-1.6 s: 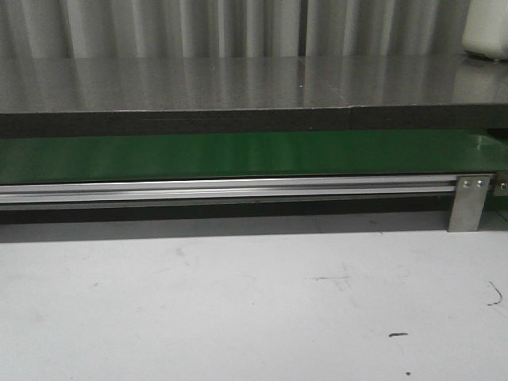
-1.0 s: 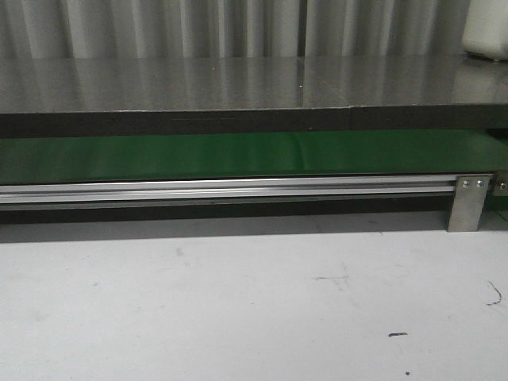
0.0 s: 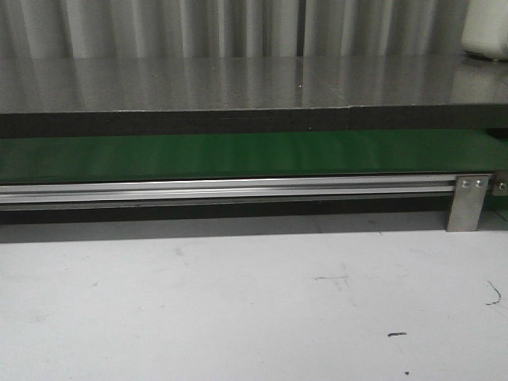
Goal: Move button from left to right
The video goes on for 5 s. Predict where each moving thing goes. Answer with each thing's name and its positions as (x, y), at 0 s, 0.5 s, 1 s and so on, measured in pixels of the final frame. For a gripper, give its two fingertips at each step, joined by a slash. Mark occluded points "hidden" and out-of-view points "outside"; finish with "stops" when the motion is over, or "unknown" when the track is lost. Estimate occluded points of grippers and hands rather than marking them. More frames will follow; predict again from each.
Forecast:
black push button with orange cap: hidden hidden (7, 148) (32, 148) (65, 148) (101, 148) (139, 147) (175, 146) (211, 146) (248, 145) (282, 144)

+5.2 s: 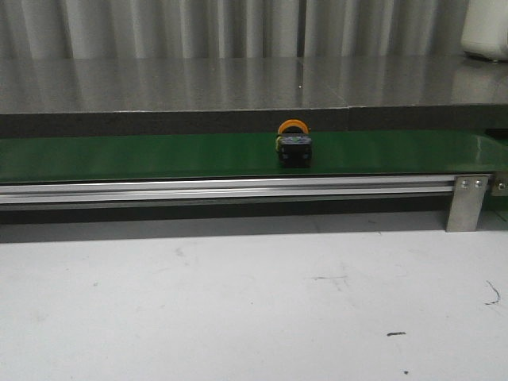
black push button with orange cap: (294, 144) (330, 143) (365, 142) (400, 141) (435, 140) (444, 141) hidden hidden hidden hidden hidden
black robot gripper: outside outside outside (447, 98)/(506, 97) (409, 133)/(474, 132) (422, 151)/(462, 148) outside outside outside outside outside

